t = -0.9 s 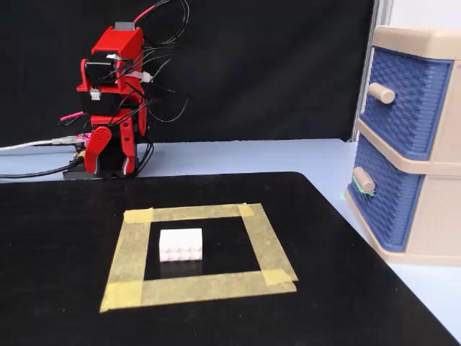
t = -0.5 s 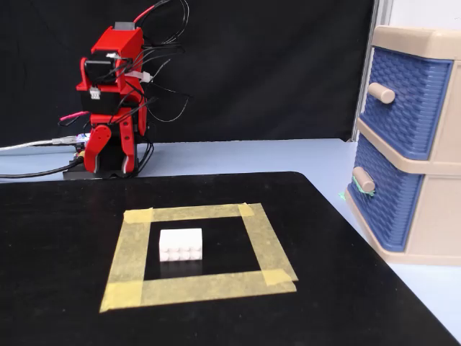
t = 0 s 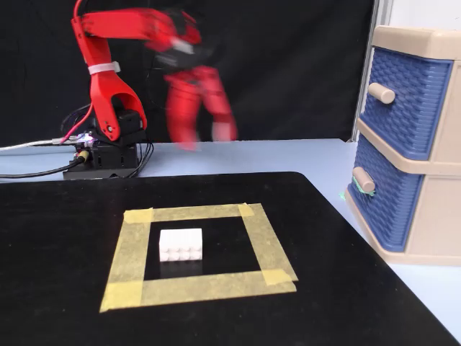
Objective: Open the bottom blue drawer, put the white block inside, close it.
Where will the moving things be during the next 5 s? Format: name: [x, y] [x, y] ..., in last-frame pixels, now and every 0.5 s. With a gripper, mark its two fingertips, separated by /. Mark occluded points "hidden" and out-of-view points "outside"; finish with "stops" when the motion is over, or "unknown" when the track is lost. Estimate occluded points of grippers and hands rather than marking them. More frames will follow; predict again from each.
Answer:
white block: [181, 244] [181, 244] [181, 244] [181, 244] [181, 244] [181, 244] [181, 244] [181, 244] [183, 242] [174, 221] [258, 146]
blue drawer with green-marked knob: [434, 191] [434, 191] [400, 188] [365, 186] [344, 184] stops
red robot gripper: [189, 148]/[226, 139] [323, 197]/[335, 160] [301, 194]/[312, 163] [279, 192]/[289, 167] [236, 192]/[246, 174] [199, 181]/[218, 178] [168, 202]/[174, 216] [166, 228]/[163, 255] [180, 234]/[185, 260] [177, 220]/[183, 243] [253, 150]/[274, 152]

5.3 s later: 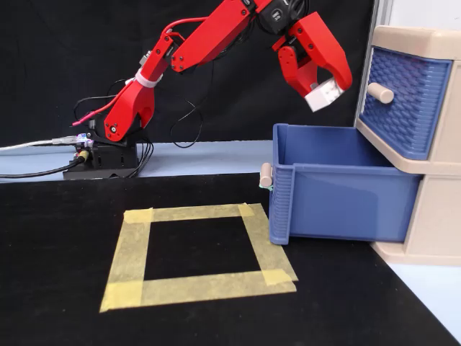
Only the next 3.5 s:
white block: [324, 95] [308, 136] hidden hidden hidden hidden hidden hidden
blue drawer with green-marked knob: [344, 184] [344, 184] [344, 184] [371, 186] [421, 190] [434, 191] stops
red robot gripper: [311, 102]/[344, 88] [295, 144]/[328, 137] [252, 108]/[287, 100] [237, 146]/[275, 142] [309, 179]/[350, 166] [257, 166]/[298, 154] [52, 155]/[96, 157] [91, 175]/[128, 173]

